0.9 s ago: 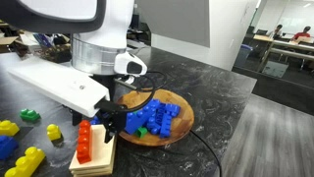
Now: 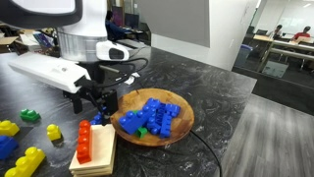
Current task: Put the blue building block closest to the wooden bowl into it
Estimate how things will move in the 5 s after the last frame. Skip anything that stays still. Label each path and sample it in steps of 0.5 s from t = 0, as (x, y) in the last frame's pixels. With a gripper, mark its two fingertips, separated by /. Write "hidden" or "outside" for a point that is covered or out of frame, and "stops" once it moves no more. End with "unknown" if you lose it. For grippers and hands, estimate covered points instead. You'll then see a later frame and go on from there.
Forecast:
gripper: (105, 124)/(80, 114) (109, 120)/(88, 110) (104, 115)/(83, 108) (99, 103)/(77, 102) (101, 98)/(79, 98) (98, 99)/(77, 100) (96, 104)/(76, 104) (96, 104)/(76, 104) (104, 114)/(85, 111) (104, 118)/(87, 114) (104, 120)/(86, 116)

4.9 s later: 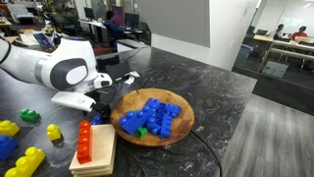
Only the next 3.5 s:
long blue building block: (99, 116) (97, 115) (94, 114) (89, 107) (94, 95) (117, 87) (131, 105) (135, 113)
gripper: (104, 120)/(86, 116) (100, 121)/(89, 119) (98, 121)/(92, 119) (92, 111)/(85, 110) (95, 98)/(88, 98) (120, 90)/(114, 89) (135, 102)/(127, 100) (136, 101)/(127, 98)

